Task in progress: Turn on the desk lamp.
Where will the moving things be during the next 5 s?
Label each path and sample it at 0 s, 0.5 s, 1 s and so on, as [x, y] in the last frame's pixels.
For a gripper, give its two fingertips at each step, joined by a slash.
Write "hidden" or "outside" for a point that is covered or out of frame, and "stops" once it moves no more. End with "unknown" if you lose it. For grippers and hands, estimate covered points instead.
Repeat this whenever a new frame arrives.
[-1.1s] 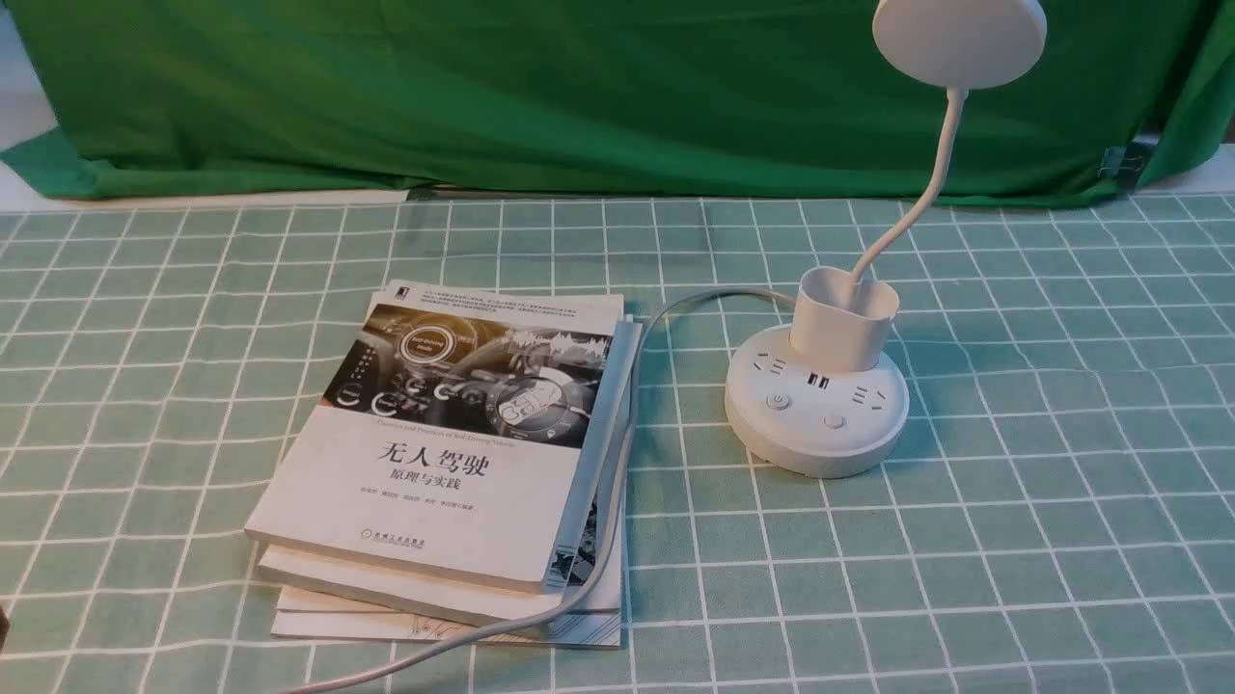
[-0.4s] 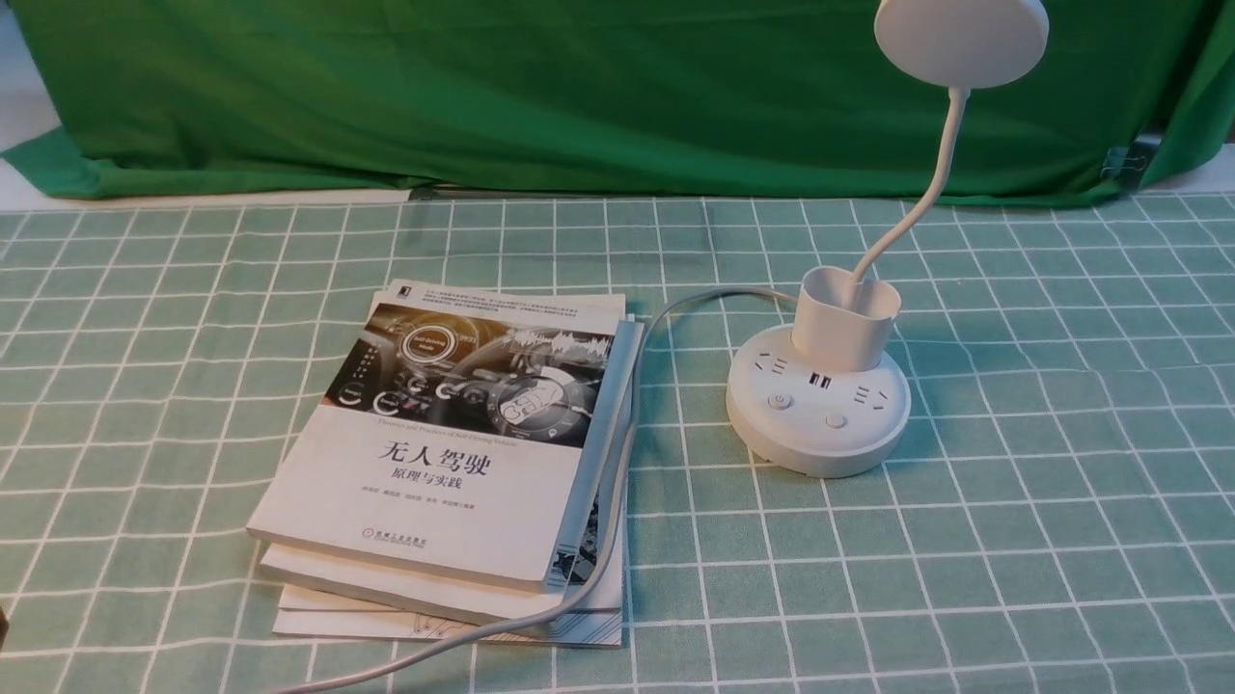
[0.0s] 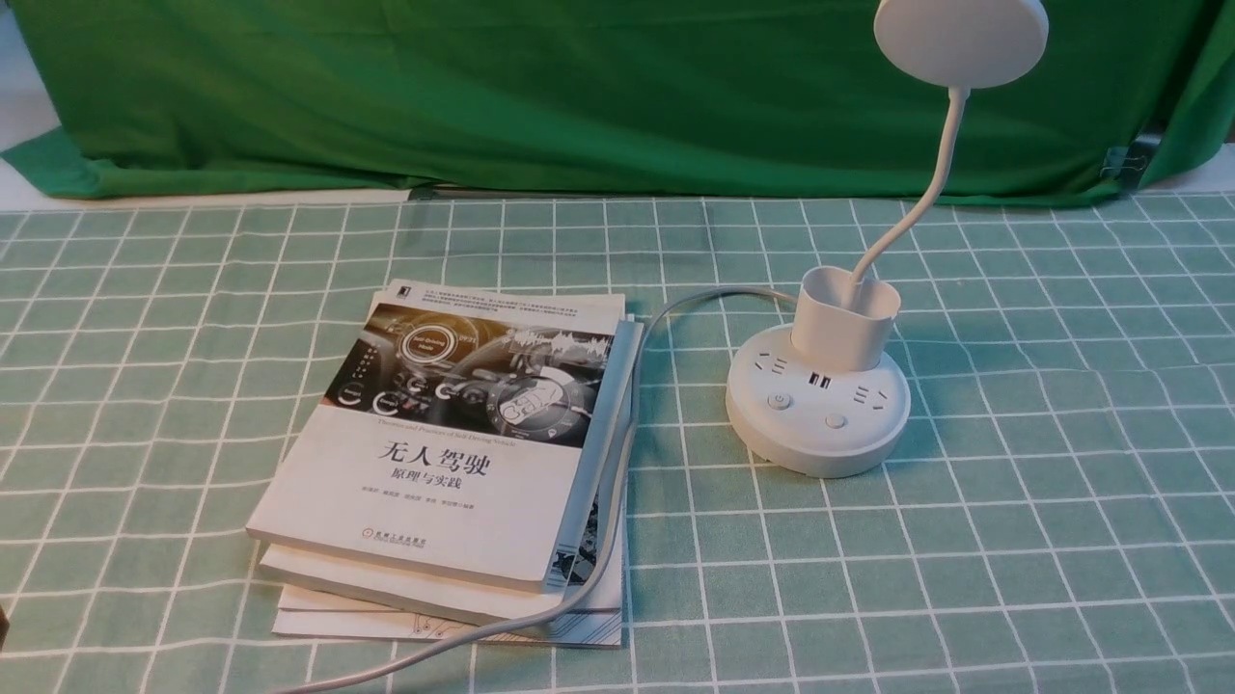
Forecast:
robot's right gripper: outside outside outside outside outside outside [1088, 362]/[1092, 360] [902, 416]/[906, 414] [851, 419]/[854, 417] [842, 412]/[845, 410] [838, 413]/[843, 411]

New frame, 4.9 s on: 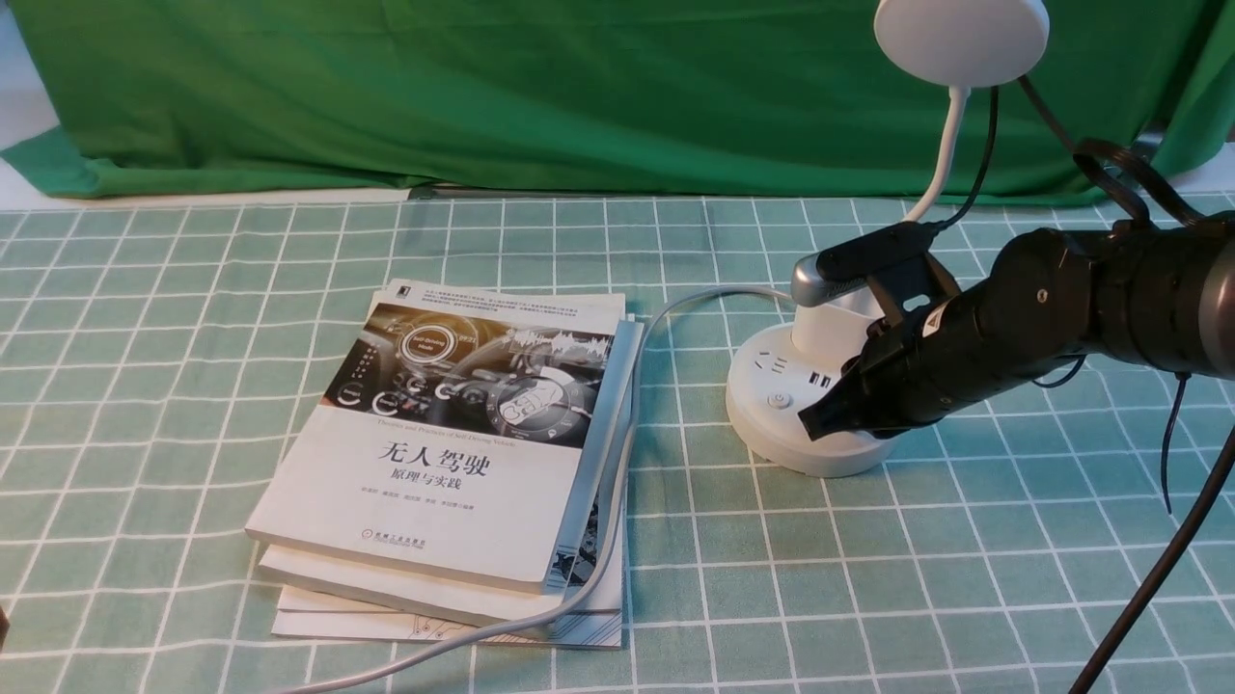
robot's right gripper: [840, 412]/[844, 410] [833, 414]/[837, 412] [899, 364]/[905, 362] [1124, 405]/[1137, 400] outside outside outside stops

